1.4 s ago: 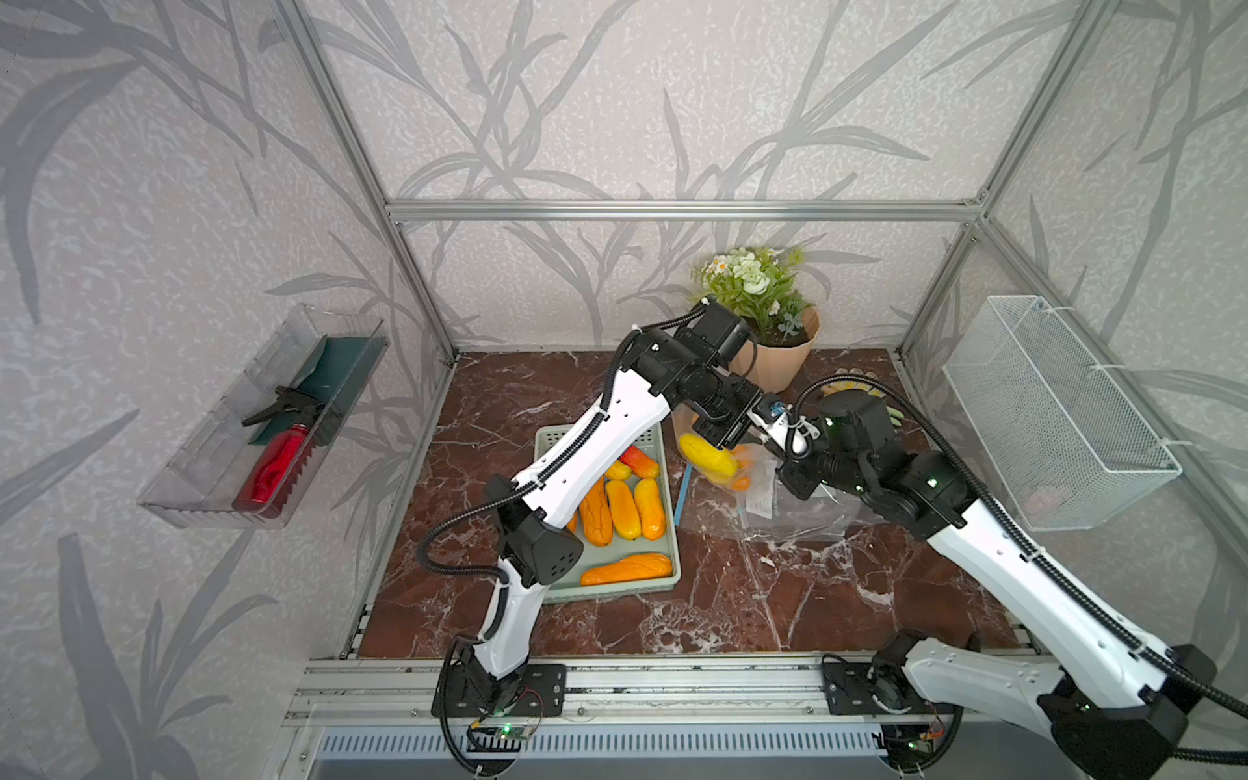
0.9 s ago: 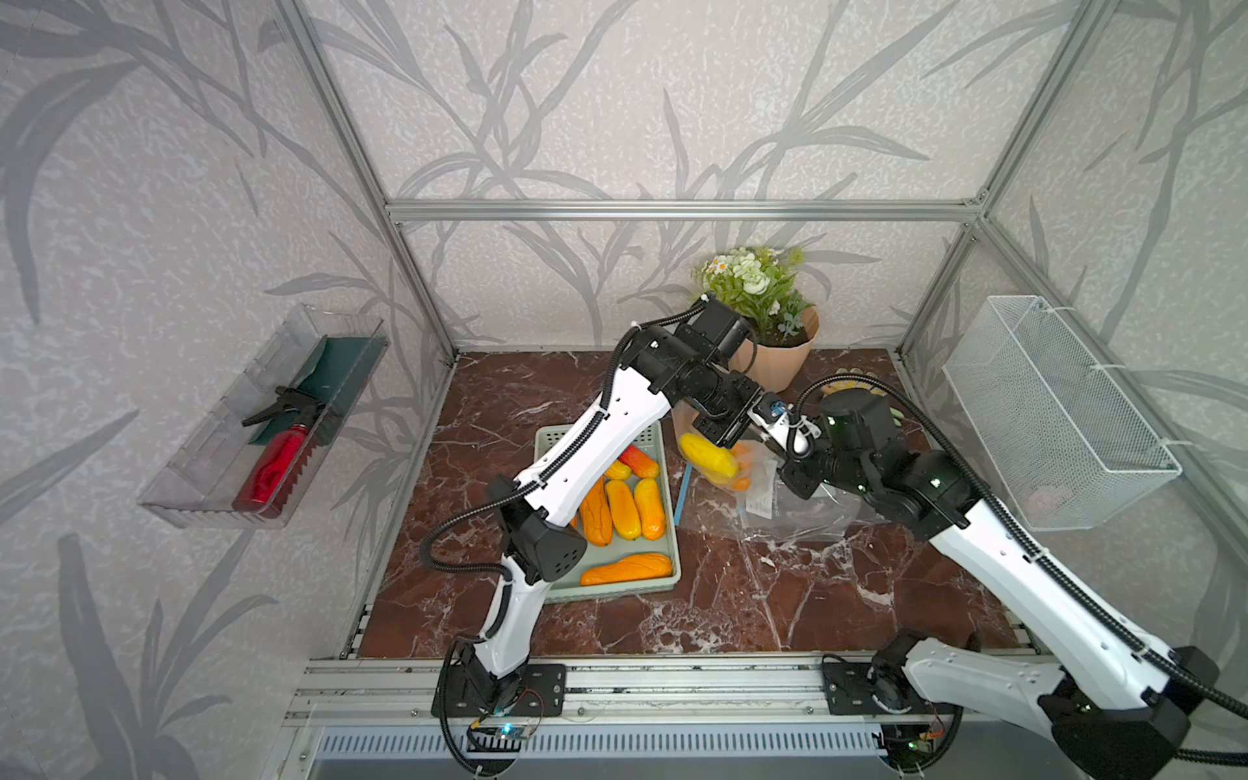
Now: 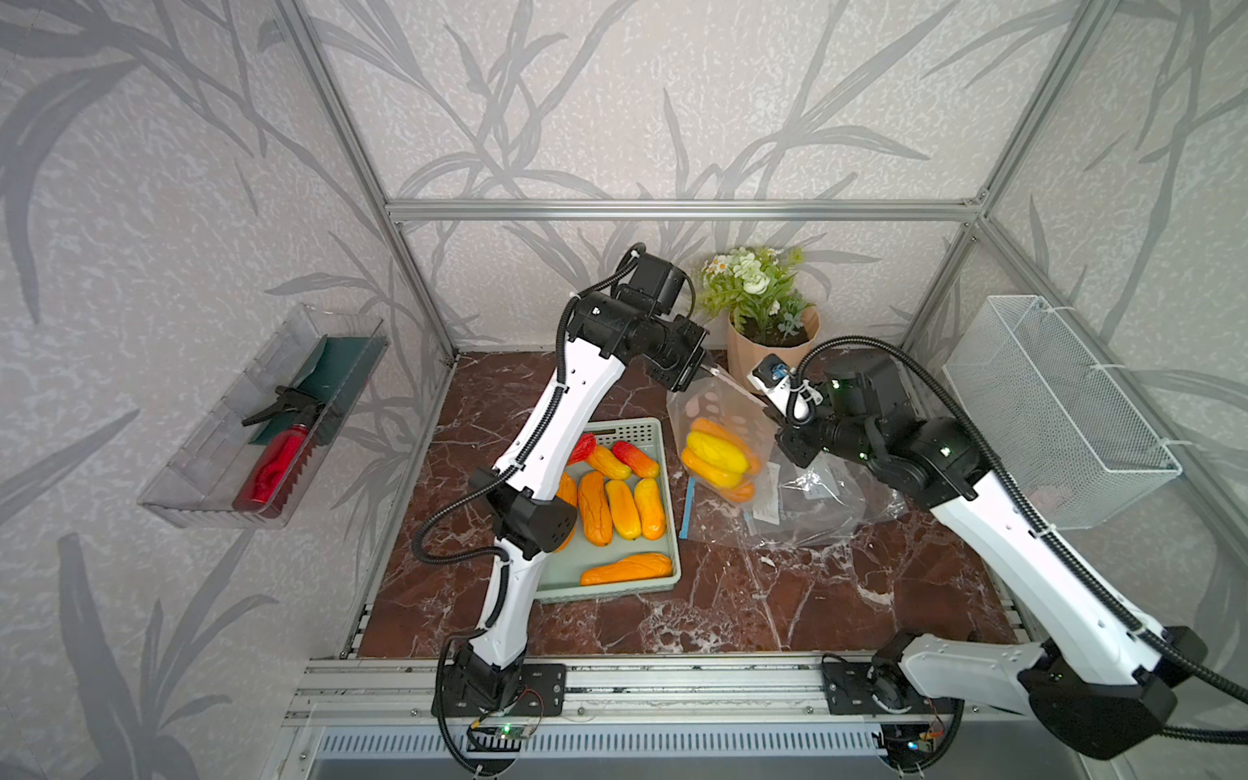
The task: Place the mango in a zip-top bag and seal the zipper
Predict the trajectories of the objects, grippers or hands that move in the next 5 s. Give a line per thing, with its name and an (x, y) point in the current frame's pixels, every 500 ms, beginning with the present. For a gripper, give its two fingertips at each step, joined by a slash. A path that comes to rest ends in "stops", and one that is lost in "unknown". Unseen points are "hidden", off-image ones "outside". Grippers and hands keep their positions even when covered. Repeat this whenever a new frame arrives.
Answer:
clear zip bag of yellow and orange mangoes: (720, 437) (718, 426) (715, 415) (713, 404) (708, 394) (718, 395) stops
left gripper: (712, 365)/(708, 370) (686, 338)/(678, 354) (660, 312)/(648, 338) (640, 296)/(623, 332) (642, 326)/(618, 365) (645, 378)/(617, 412) (635, 418)/(603, 451) (615, 433)/(582, 468) stops
right gripper: (766, 408)/(768, 413) (748, 385)/(749, 390) (729, 362)/(731, 367) (721, 345)/(723, 353) (758, 353)/(758, 372) (732, 438)/(738, 462) (699, 493)/(711, 519) (676, 498)/(691, 518) (681, 501)/(694, 512) stops

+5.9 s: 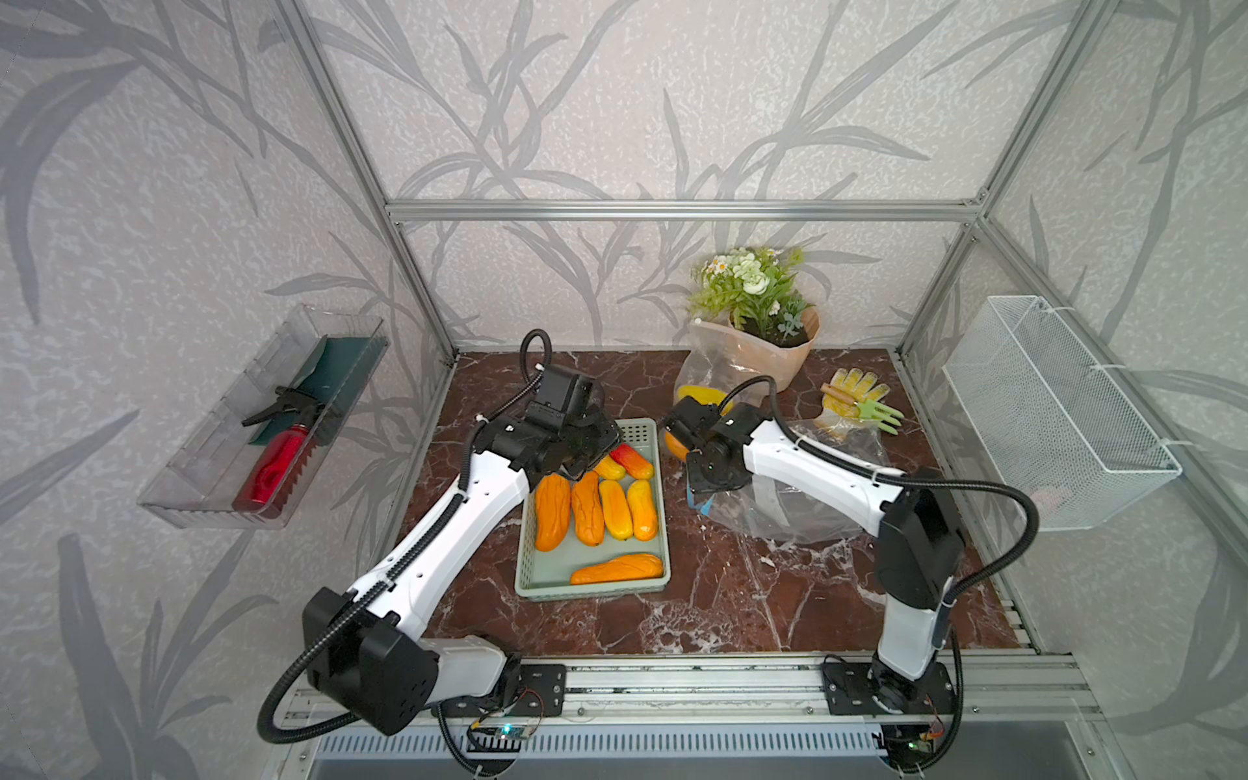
clear zip bag with blue zipper: (788, 486) (798, 478) (807, 466) (802, 461) (799, 460) (797, 460) (796, 460) (791, 460) stops
long orange mango: (587, 509) (587, 509) (587, 509) (587, 509) (587, 511) (585, 511) (582, 501) (614, 412) (675, 398) (643, 402) (617, 397)
left gripper: (618, 431)/(585, 466) (653, 433)/(616, 466) (651, 417)/(614, 452) (615, 454)/(576, 479) (606, 494)/(567, 507) (603, 506)/(568, 512) (599, 497)/(564, 505) (624, 414)/(598, 428) (689, 377)/(669, 405) (666, 388)/(644, 409) (634, 391)/(608, 398)
right gripper: (690, 486)/(696, 491) (739, 454)/(743, 460) (784, 437)/(788, 443) (765, 450)/(769, 456) (755, 448)/(759, 454) (752, 448)/(756, 454) (749, 448)/(753, 454) (744, 452)/(748, 457) (732, 443)/(736, 449) (734, 434)/(738, 440) (737, 433)/(741, 439)

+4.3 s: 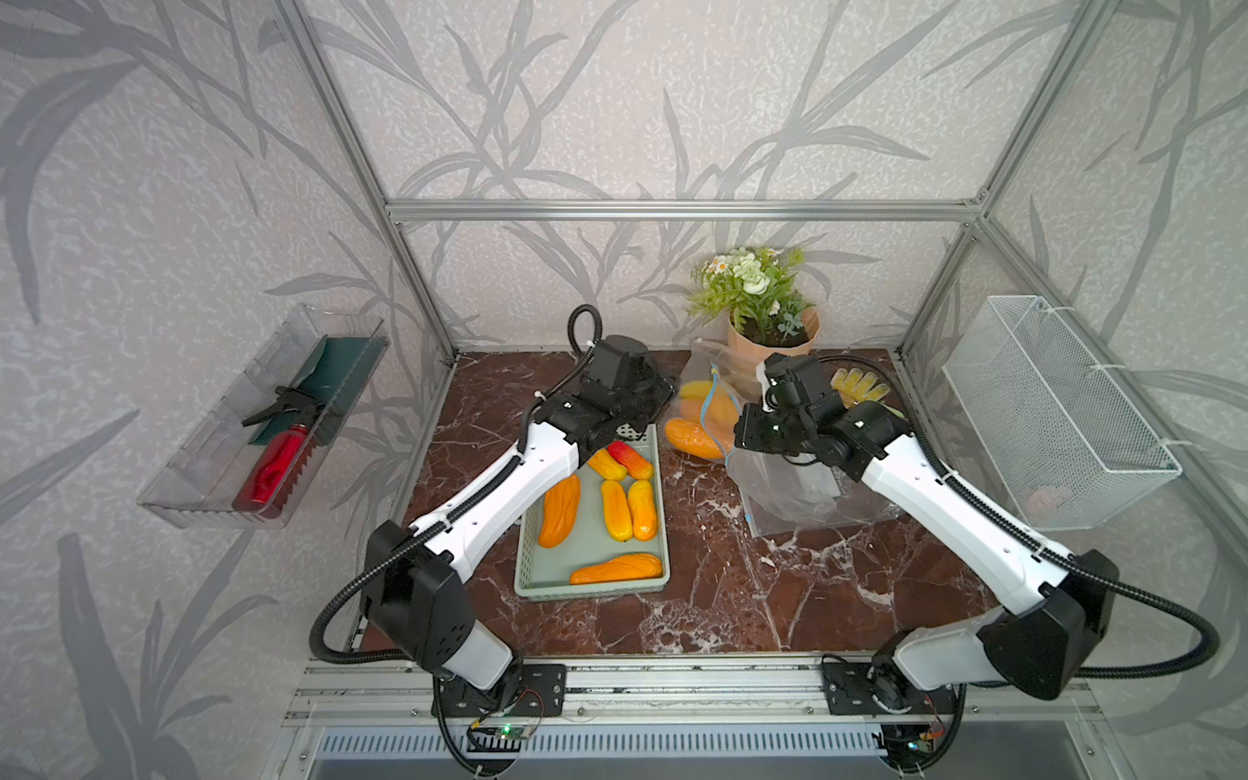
long orange mango: (653, 404) (628, 399) (626, 386) (659, 361) (692, 335) (689, 425) (698, 409) (704, 419) (704, 421) (715, 437) (738, 458)
left gripper: (679, 386)/(659, 413) (647, 390)/(623, 402) (641, 383)/(614, 388) (675, 360)/(648, 367) (708, 337)/(683, 347) (706, 411)/(677, 437) (718, 394)/(686, 421) (721, 405)/(692, 432) (721, 408)/(692, 435) (699, 404)/(671, 434) (659, 389)/(635, 425)

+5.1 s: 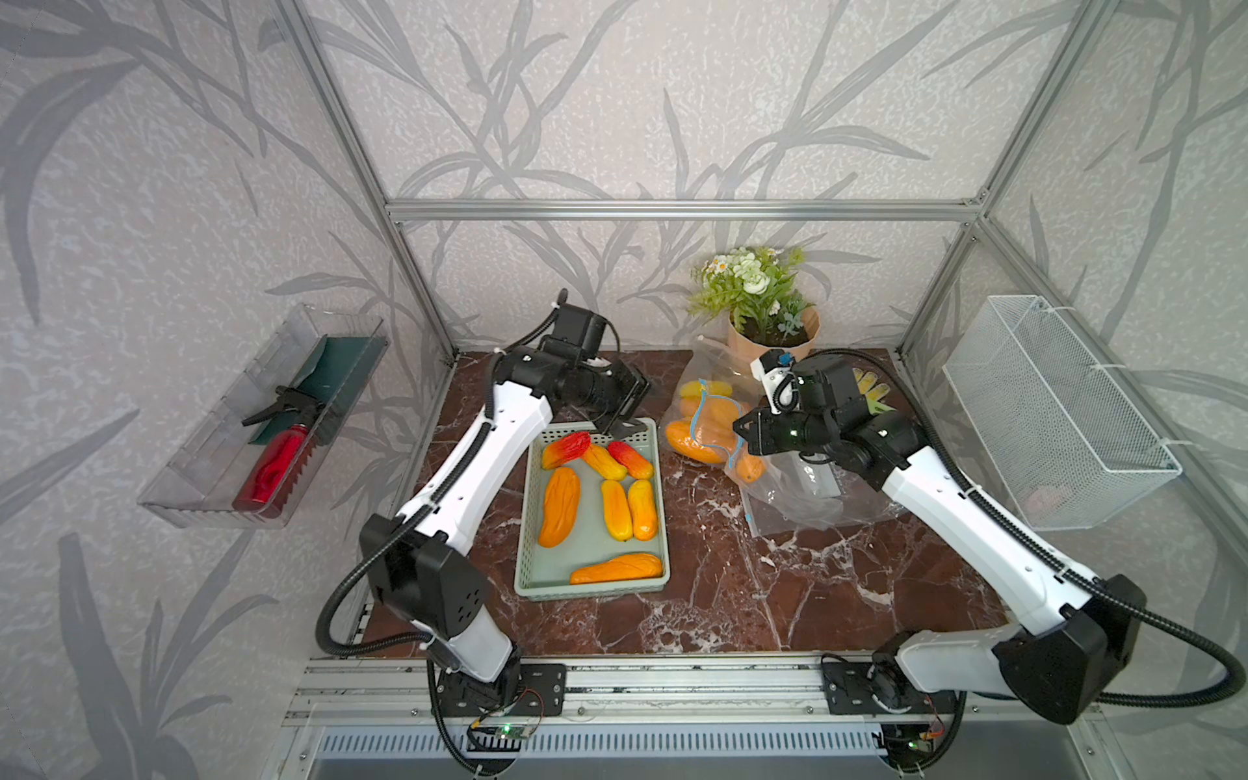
long orange mango: (743, 462) (743, 462) (743, 462) (744, 463) (746, 464) (747, 464) (757, 470) (768, 462) stops
yellow mango: (616, 509) (616, 509) (613, 514) (645, 482) (685, 442) (706, 425) (735, 456) (743, 470) stops
left gripper: (651, 386)/(628, 423) (625, 469)/(589, 500) (623, 495)/(590, 513) (653, 465)/(625, 482) (688, 424)/(666, 444) (706, 406)/(686, 427) (723, 419)/(694, 452) (606, 369)/(593, 413) (578, 420)/(574, 458) (575, 430)/(574, 463) (571, 441)/(575, 468)

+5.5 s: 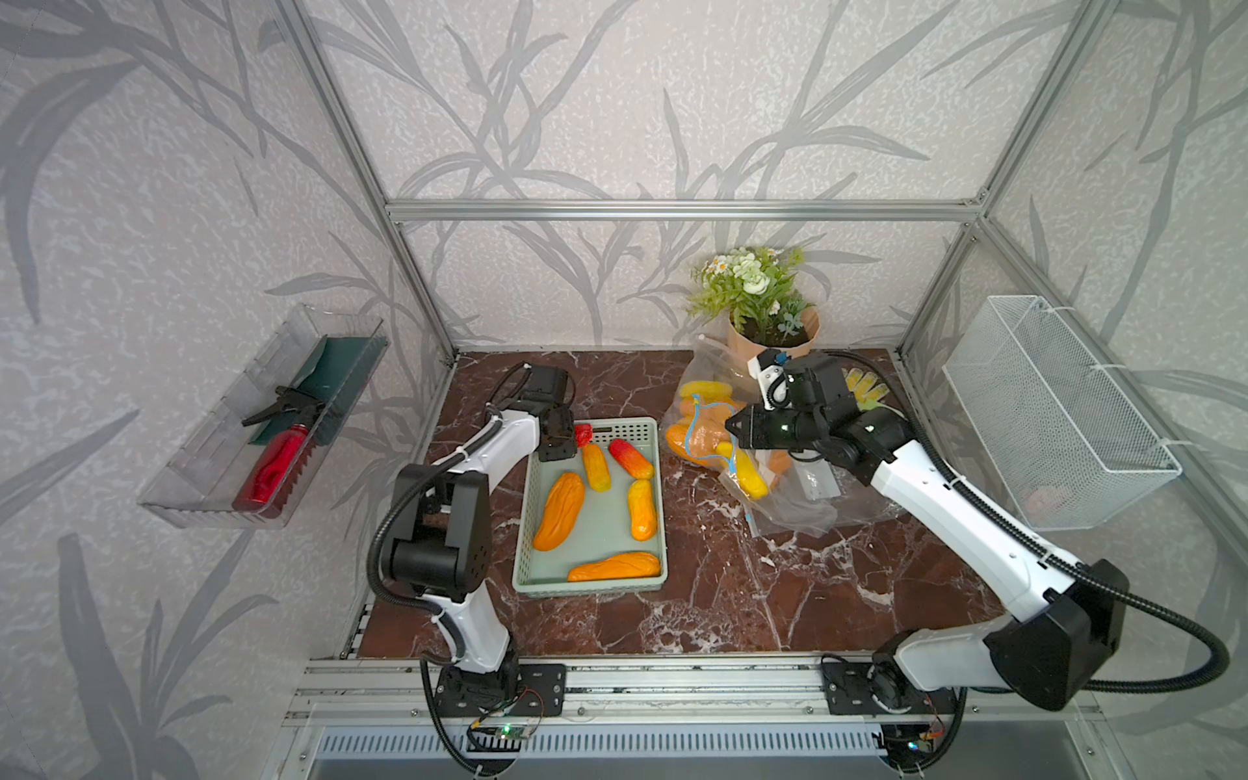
yellow-orange mango: (642, 509) (642, 509) (642, 509) (642, 509) (642, 509) (642, 509) (642, 509) (633, 511) (634, 485) (698, 400) (710, 443)
red mango: (569, 437) (634, 427) (698, 448) (711, 444) (710, 433) (727, 448) stops
left gripper: (571, 425)/(573, 450) (636, 411)/(622, 437) (706, 429)/(684, 454) (718, 423)/(697, 449) (720, 411)/(698, 441) (698, 400)/(673, 429) (632, 482)/(591, 507) (646, 501)/(609, 517) (649, 480)/(615, 491) (710, 394)/(684, 406) (720, 429)/(690, 448)

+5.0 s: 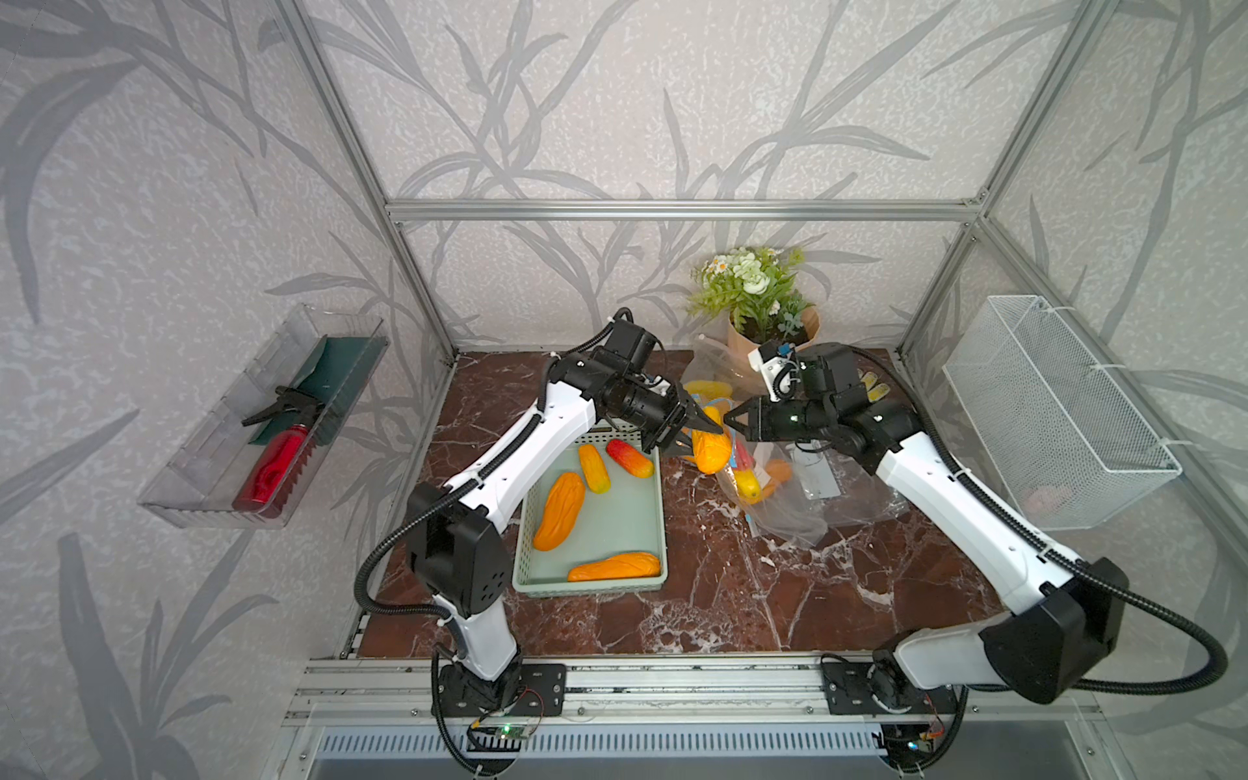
clear zip bag with blue zipper: (766, 472) (764, 474) (760, 477) (759, 479) (759, 480) (758, 480) (757, 480) (754, 470) (747, 454) stops
yellow-orange mango: (710, 443) (714, 450) (709, 434) (728, 445) (738, 459) (739, 462) (739, 462) (740, 462) (737, 456) stops
red mango: (735, 454) (733, 456) (738, 460) (744, 466) (746, 470) (746, 470) (744, 471) (742, 475) (729, 478) stops
left gripper: (720, 429)/(690, 448) (721, 433)/(692, 450) (720, 417)/(694, 439) (715, 395)/(696, 424) (675, 371)/(659, 404) (678, 382)/(659, 409) (689, 390)/(674, 408) (705, 372)/(697, 381) (727, 344)/(723, 350) (736, 349)/(731, 355) (739, 363)/(733, 369)
right gripper: (721, 415)/(723, 421) (718, 417)/(720, 423) (716, 424)/(718, 430) (719, 425)/(721, 431) (720, 425)/(721, 431) (720, 425)/(721, 431) (720, 425)/(721, 431) (724, 422)/(726, 427) (724, 415)/(727, 421) (715, 406)/(721, 418) (776, 357)/(794, 382)

